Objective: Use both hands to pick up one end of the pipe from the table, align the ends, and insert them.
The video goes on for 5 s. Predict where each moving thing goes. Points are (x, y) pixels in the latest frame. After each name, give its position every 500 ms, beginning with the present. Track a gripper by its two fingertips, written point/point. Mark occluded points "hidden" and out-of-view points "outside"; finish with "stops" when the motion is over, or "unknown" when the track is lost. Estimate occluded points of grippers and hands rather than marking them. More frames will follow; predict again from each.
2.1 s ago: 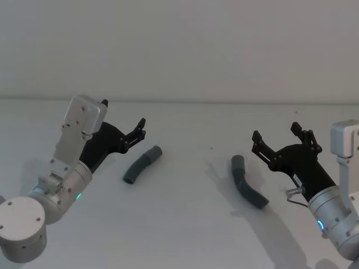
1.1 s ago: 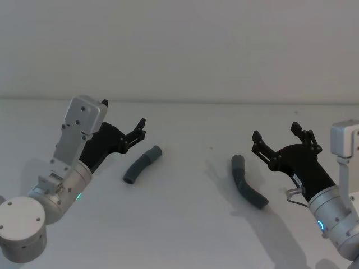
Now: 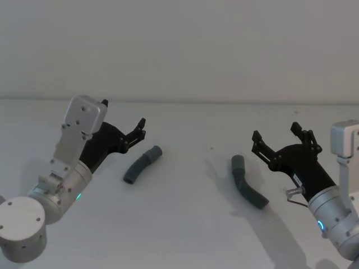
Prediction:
robot's left gripper: (108, 102)/(143, 122) (113, 100)/(148, 119) (127, 107)/(159, 125) (135, 120)/(164, 137) (136, 129)/(165, 147) (133, 142)/(162, 159) (129, 150)/(158, 166) (129, 151)/(157, 168) (131, 151)/(159, 168) (132, 152)/(159, 170) (132, 153)/(159, 171)
robot's right gripper: (256, 132)/(294, 123) (251, 133)/(288, 123) (248, 137)/(283, 127) (245, 150)/(280, 141) (242, 158)/(276, 148) (241, 164)/(274, 153) (235, 171)/(268, 159) (231, 178)/(263, 165) (228, 183)/(260, 169) (226, 188)/(257, 173) (224, 189)/(255, 174)

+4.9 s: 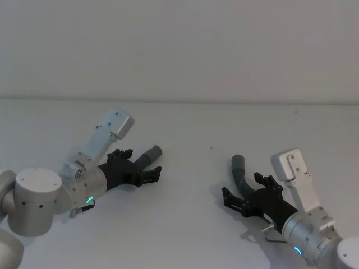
gray pipe with white connector: (143, 163) (143, 163) (146, 164) (145, 164) (144, 164) (144, 163) (144, 163) (143, 163) (142, 162) (140, 161) (137, 160)
robot's left gripper: (132, 153)/(159, 170) (127, 156)/(154, 173) (124, 158)/(151, 174) (123, 159)/(151, 175) (123, 159)/(150, 175) (124, 160)/(149, 175) (125, 160)/(148, 174) (126, 161)/(147, 173) (127, 162)/(145, 172) (129, 163)/(144, 171) (130, 164)/(142, 171)
robot's right gripper: (225, 189)/(255, 174) (224, 190)/(255, 174) (229, 187)/(249, 176) (236, 184)/(243, 180) stops

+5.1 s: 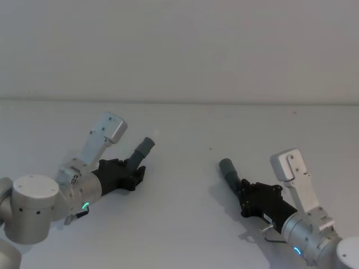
gray pipe with white connector: (136, 160) (136, 160) (136, 160) (138, 154) (140, 149) (142, 145) (143, 144) (141, 147) (143, 148) (146, 149) (149, 150)
curved gray pipe: (239, 188) (239, 188) (239, 188) (239, 187) (239, 186) (241, 180) (244, 167) (247, 157) (244, 161) (241, 166) (238, 170)
robot's left gripper: (130, 164)/(142, 170) (131, 164)/(140, 170) (131, 164)/(140, 170) (131, 164)/(140, 169) (133, 155)/(141, 163) (139, 141)/(146, 151) (140, 143)/(144, 154) (138, 143)/(141, 154) (139, 141)/(142, 152) (144, 143)/(146, 155) (147, 145)/(148, 157)
robot's right gripper: (239, 183)/(242, 182) (239, 183)/(242, 182) (239, 183)/(242, 182) (239, 183)/(242, 182) (239, 183)/(242, 182) (241, 175)/(244, 173) (245, 160)/(248, 158) (247, 153)/(250, 150) (246, 156)/(249, 153) (241, 163)/(243, 160) (239, 173)/(240, 169)

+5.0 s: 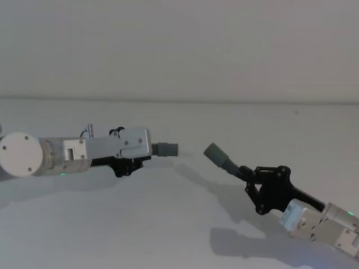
curved gray pipe: (238, 170) (234, 173) (230, 172) (229, 169) (229, 167) (231, 167) (231, 167) (229, 167) (227, 166) (228, 163) (227, 161)
robot's right gripper: (239, 173)/(240, 169) (236, 175)/(237, 172) (230, 179)/(231, 175) (229, 171)/(230, 168) (229, 173)/(230, 169) (231, 170)/(231, 167) (231, 171)/(231, 168) (228, 173)/(229, 170) (227, 170)/(228, 167) (228, 166)/(228, 163) (226, 166)/(226, 162)

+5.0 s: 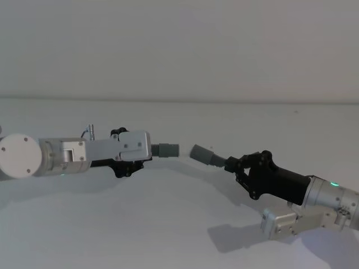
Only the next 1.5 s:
curved gray pipe: (227, 161) (224, 158) (223, 155) (223, 153)
robot's right gripper: (226, 166)/(226, 162) (223, 163)/(224, 160) (222, 159)/(222, 156) (222, 157)/(222, 154)

